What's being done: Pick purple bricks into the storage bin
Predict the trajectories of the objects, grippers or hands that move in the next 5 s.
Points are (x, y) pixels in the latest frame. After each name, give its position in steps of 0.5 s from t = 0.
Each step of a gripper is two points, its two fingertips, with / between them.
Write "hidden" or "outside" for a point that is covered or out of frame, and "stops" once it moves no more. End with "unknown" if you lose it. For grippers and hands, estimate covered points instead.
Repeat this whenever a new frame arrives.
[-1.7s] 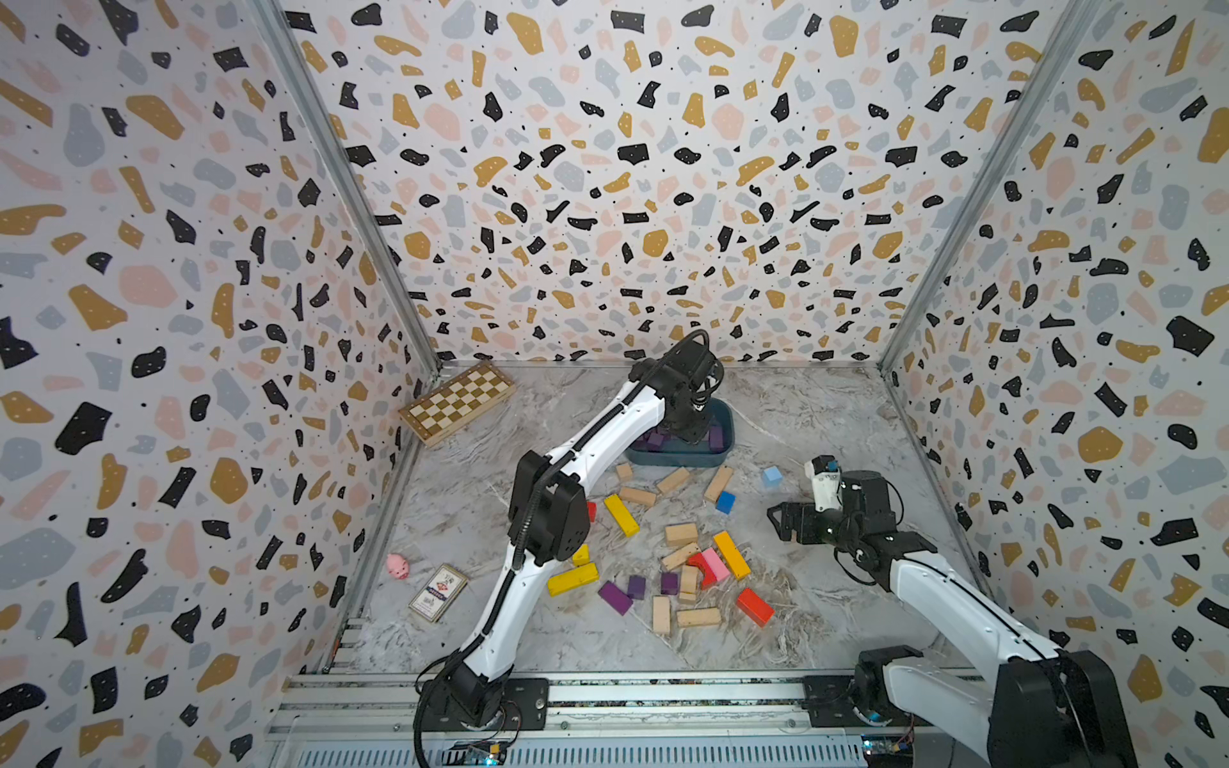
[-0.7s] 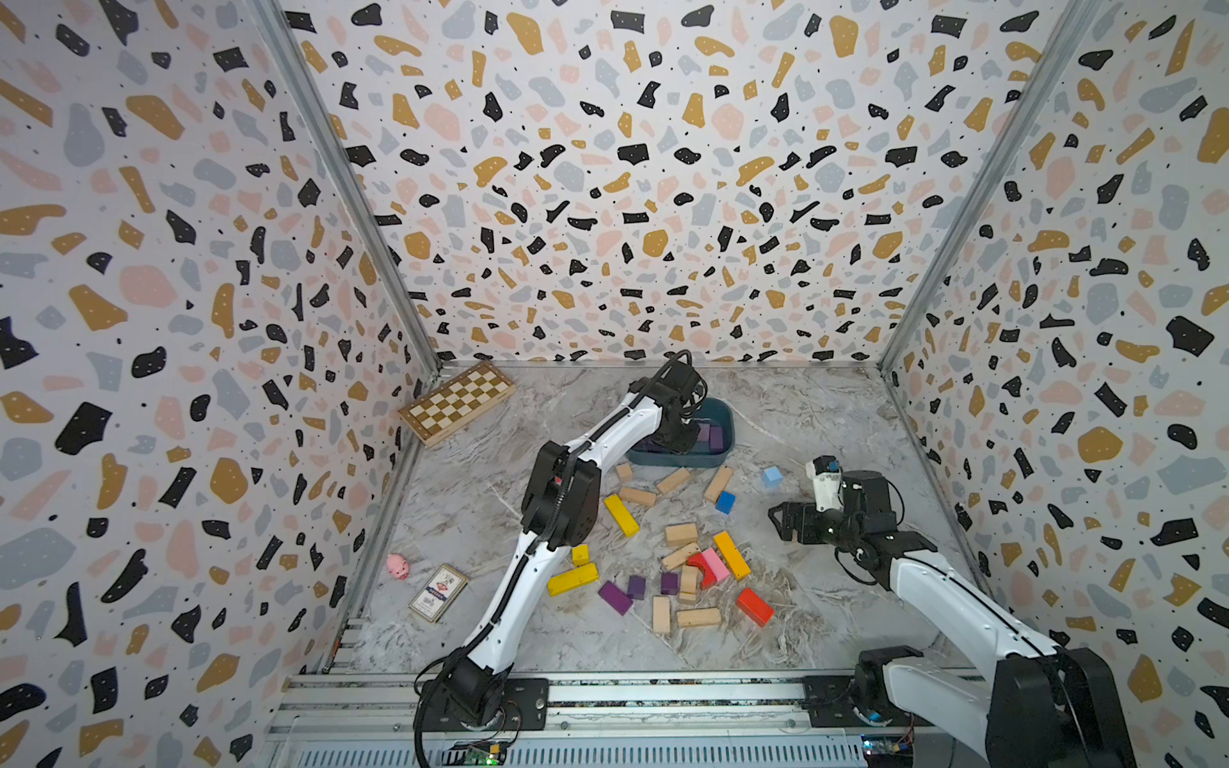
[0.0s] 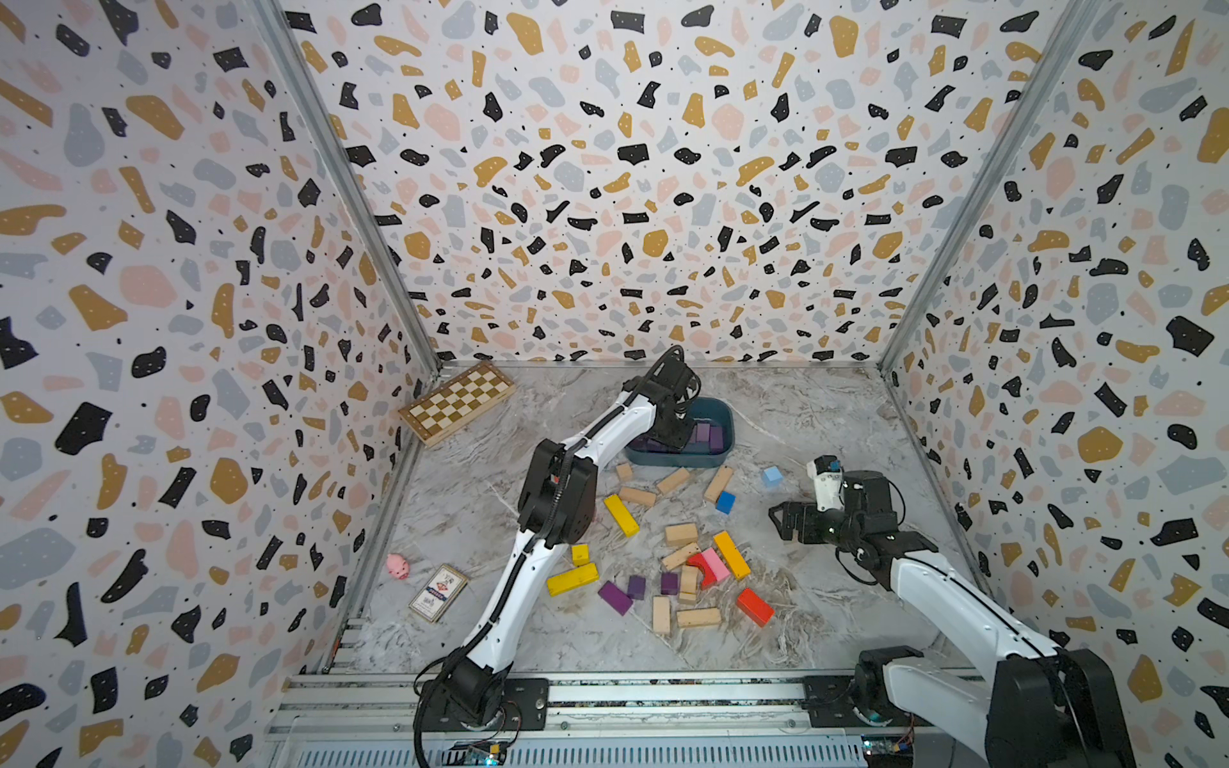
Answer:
long purple brick: (614, 597) (614, 597) (614, 597) (614, 597) (614, 597) hidden hidden (613, 597) (613, 596) (616, 554) (654, 442)
robot's left gripper: (672, 436)/(689, 443) (662, 418)/(701, 433) (642, 382)/(688, 401) (548, 497)/(600, 511) (537, 551)/(587, 560) (529, 552)/(579, 559) (522, 551)/(573, 553) stops
robot's right gripper: (771, 512)/(811, 512) (772, 509)/(813, 509) (759, 504)/(801, 498) (672, 576)/(703, 535) (625, 603)/(645, 554) (586, 602)/(602, 558) (607, 615)/(622, 574) (605, 608)/(619, 573) (609, 604)/(618, 583) (614, 575)/(621, 559) (654, 441)/(663, 428)

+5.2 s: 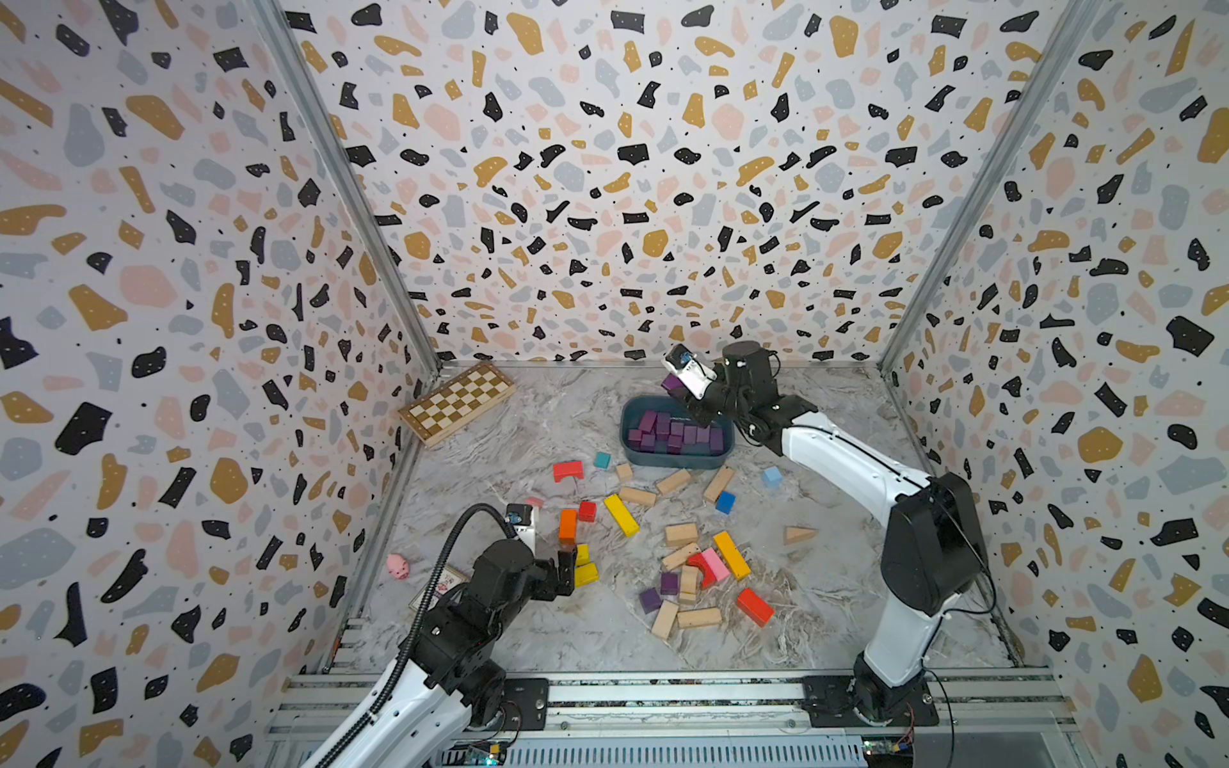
long purple brick: (676, 388) (686, 418) (680, 435) stops
robot's right gripper: (667, 394)/(677, 382) (691, 428)/(693, 415) (683, 440)/(682, 427) (673, 451)/(672, 438) (674, 451)/(674, 438) (676, 453)/(676, 432) (677, 439)/(678, 414) (678, 437)/(679, 414) (661, 522)/(658, 493) (672, 606)/(669, 577) (669, 598)/(668, 568)

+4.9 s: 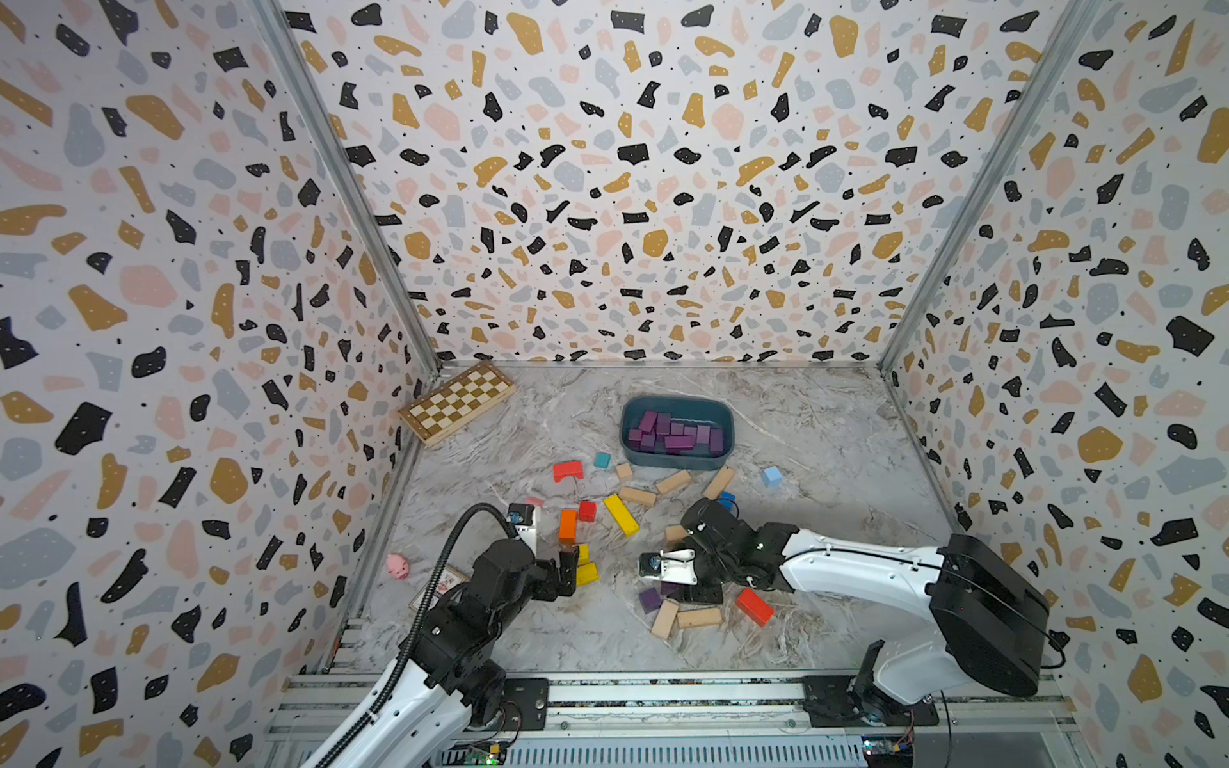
short purple brick: (668, 584) (667, 581) (665, 579) (662, 537) (678, 462) (702, 433) (703, 436) (703, 436) (703, 436) hidden (703, 436)
robot's right gripper: (670, 598)/(668, 568) (670, 601)/(669, 571) (672, 591)/(671, 575) (655, 571)/(655, 554) (671, 447)/(673, 433) (710, 444)/(712, 432) (706, 445)/(707, 433) (704, 452)/(705, 440) (698, 429)/(706, 386) (659, 489)/(666, 437) (663, 618)/(661, 562)

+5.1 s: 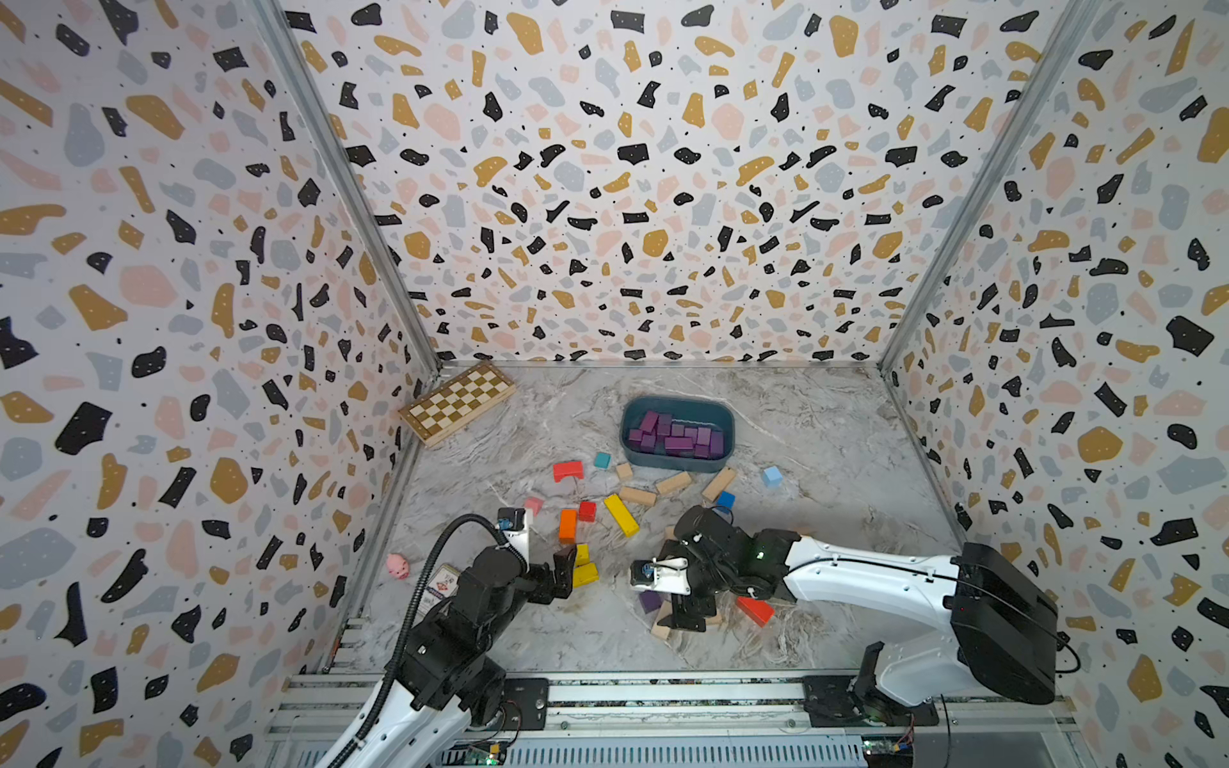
purple cube: (649, 599) (649, 598) (649, 594) (661, 504) (700, 440) (713, 438) (708, 443) stops
robot's left gripper: (524, 544)/(575, 548) (524, 544)/(575, 548) (524, 544)/(575, 548) (525, 545)/(575, 549) (525, 545)/(576, 550) (526, 546)/(576, 550) (526, 546)/(576, 551) (526, 546)/(576, 551) (526, 546)/(576, 550) (525, 542)/(576, 547) (486, 485)/(540, 478)
robot's right gripper: (660, 623)/(658, 567) (647, 618)/(647, 579) (646, 606)/(646, 588) (648, 529)/(651, 512) (695, 423)/(701, 410) (707, 446)/(711, 434) (699, 449)/(702, 436) (697, 453)/(700, 440) (695, 455)/(701, 433) (721, 435)/(747, 396) (781, 479)/(828, 462)

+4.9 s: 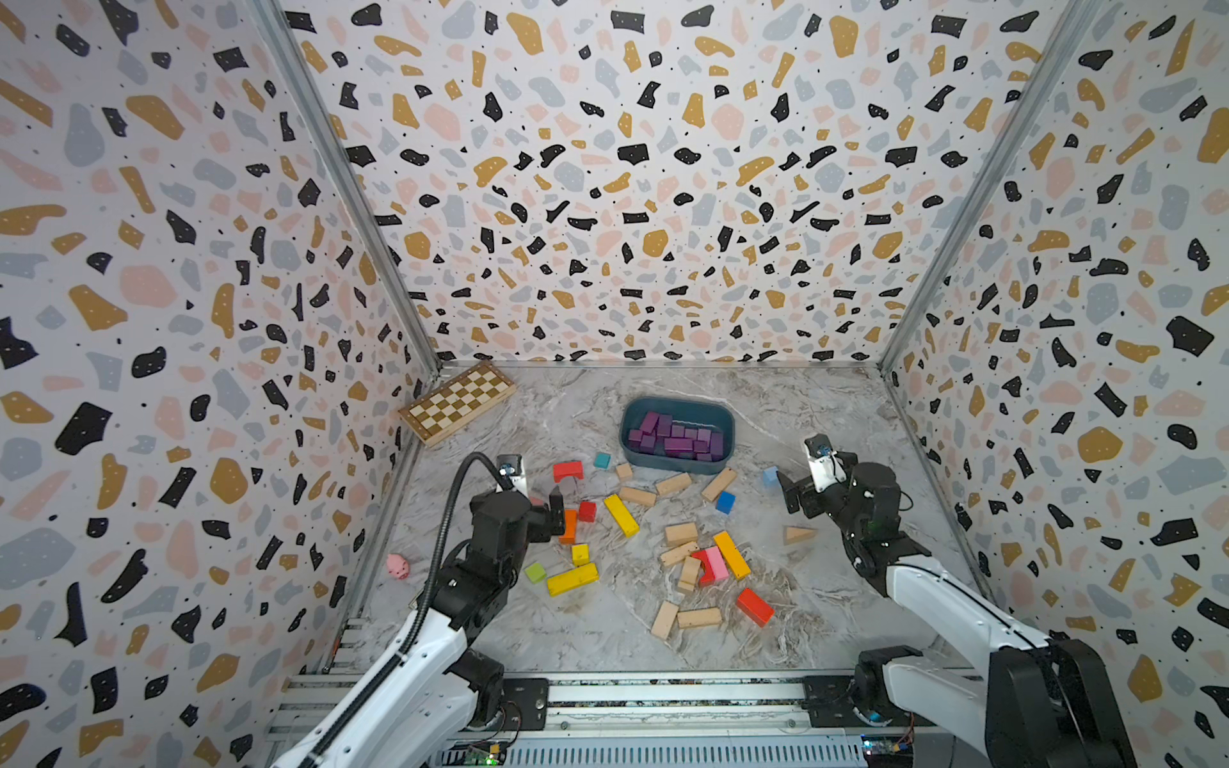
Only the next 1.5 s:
robot's left gripper: (500, 492)/(555, 490) (465, 494)/(515, 482) stops
robot's right gripper: (777, 473)/(822, 452) (789, 478)/(837, 469) stops

